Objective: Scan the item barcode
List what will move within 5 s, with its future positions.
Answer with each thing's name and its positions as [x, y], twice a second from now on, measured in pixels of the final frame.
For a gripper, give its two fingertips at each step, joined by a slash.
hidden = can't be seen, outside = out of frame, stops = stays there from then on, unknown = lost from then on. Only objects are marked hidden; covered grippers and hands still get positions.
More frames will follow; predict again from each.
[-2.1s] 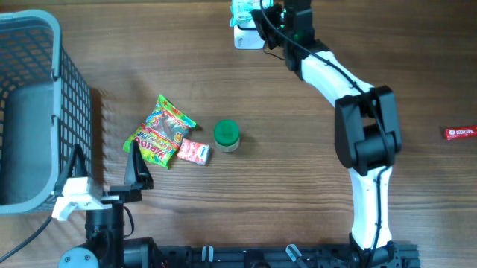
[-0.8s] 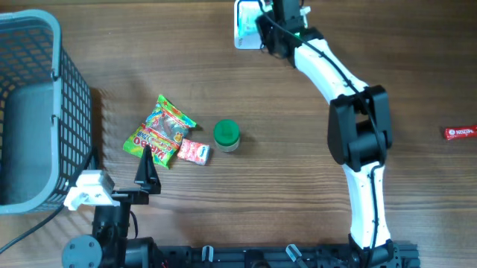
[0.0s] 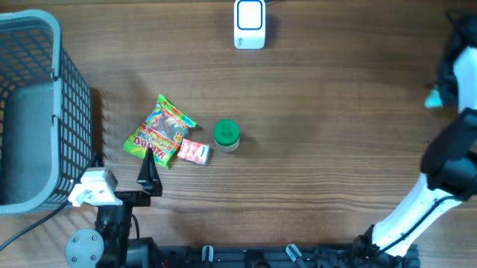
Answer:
teal packet: [443, 97] [464, 127] stops
jar with green lid: [227, 136] [227, 136] [227, 136] [227, 136] [227, 136] [227, 136] [227, 136] [229, 134] [241, 125] [245, 120] [249, 115]
robot's left gripper: [103, 151]/[148, 149] [111, 141]/[156, 144] [130, 138]/[170, 143] [134, 142]/[172, 146] stops
robot's right gripper: [458, 98]/[459, 102] [450, 89]/[461, 122] [360, 43]/[386, 72] [266, 100]/[304, 107] [241, 122]/[274, 108] [228, 149]/[245, 120] [218, 152]/[232, 123] [228, 144]/[241, 126] [235, 126]/[257, 120] [232, 111]/[265, 119] [236, 110]/[270, 115]

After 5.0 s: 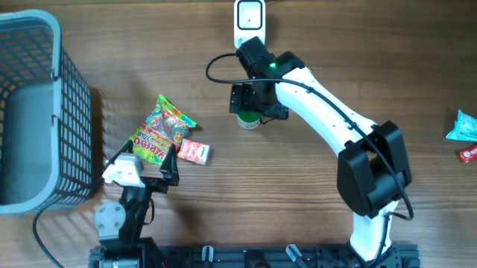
jar with green lid: [249, 115] [249, 115] [249, 115] [251, 118] [258, 125] [259, 124] [248, 109] [238, 34] [244, 5] [297, 18] [383, 43]
robot's right gripper: [236, 110]/[270, 115] [235, 107]/[268, 119] [234, 111]/[260, 121] [238, 116]/[260, 125] [250, 129]/[273, 135] [248, 132]/[270, 141] [235, 106]/[254, 114] [222, 32]/[242, 33] [229, 5]/[250, 2] [239, 9]/[261, 6] [364, 11]/[387, 21]

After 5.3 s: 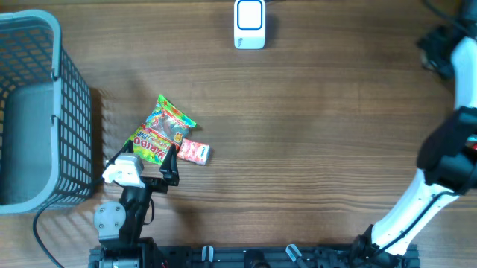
jar with green lid: [435, 58] hidden hidden hidden hidden hidden [443, 108] stops
small pink tissue pack: [194, 152] [194, 152] [194, 152] [194, 152] [194, 152] [194, 152] [199, 152] [227, 152] [249, 135] [249, 105] [248, 19]
robot's right gripper: [429, 49]/[444, 69] [427, 99]/[446, 126] [441, 51]/[465, 82] [275, 83]/[308, 97] [198, 141]/[233, 148] [189, 139]/[214, 149] [195, 153]/[209, 159] [233, 154]/[235, 154] [256, 136]/[257, 137] [255, 109]/[256, 109] [250, 11]/[252, 11]

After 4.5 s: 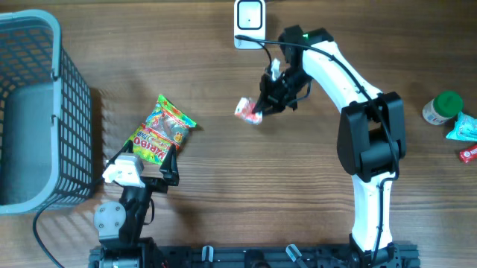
small pink tissue pack: [249, 111] [248, 24] hidden hidden hidden hidden [438, 90] stops
robot's right gripper: [255, 113]/[257, 114] [248, 16]/[250, 16] [256, 4]/[258, 4] [268, 5]/[270, 5] [374, 3]/[377, 4] [442, 81]/[444, 82] [386, 43]/[419, 60] [221, 98]/[244, 95] [179, 124]/[200, 113] [176, 113]/[187, 109] [172, 121]/[189, 112]

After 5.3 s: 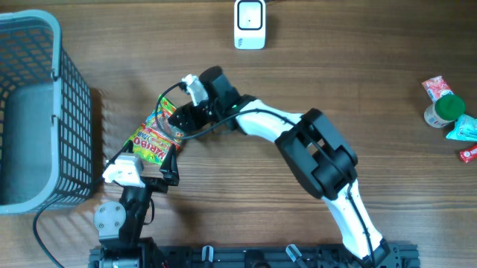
green Haribo candy bag: [160, 132] [189, 127] [260, 117] [276, 133] [273, 129] [269, 120] [272, 112] [280, 106] [288, 100] [304, 94] [306, 57]
robot's right gripper: [170, 122]/[184, 114] [200, 122]/[200, 122] [297, 98]/[297, 99] [296, 128]/[296, 128] [281, 105]/[292, 128] [281, 91]/[303, 120] [269, 106]/[285, 134] [262, 121]/[265, 126] [292, 114]/[293, 115] [316, 95]/[318, 95] [318, 58]/[319, 58]

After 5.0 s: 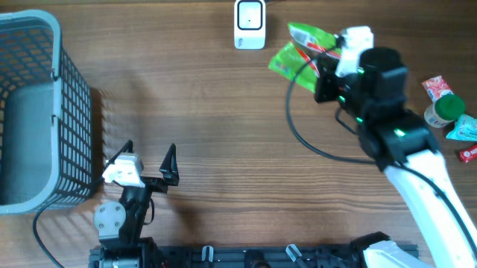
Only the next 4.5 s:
small pink tissue pack: [438, 90] [438, 90] [438, 90] [438, 90] [438, 90] [438, 90] [438, 90] [438, 90] [457, 96] [472, 102]
green Haribo candy bag: [306, 57] [285, 21] [295, 16] [290, 13] [273, 25] [268, 28] [275, 23] [338, 24] [410, 52] [452, 73]
robot's right gripper: [318, 58]/[319, 58] [296, 26]/[297, 26] [301, 21]/[302, 21] [290, 4]/[291, 4] [271, 27]/[272, 26] [268, 30]/[269, 30] [268, 24]/[268, 23] [337, 21]/[338, 20] [401, 62]/[402, 61] [416, 65]/[443, 58]

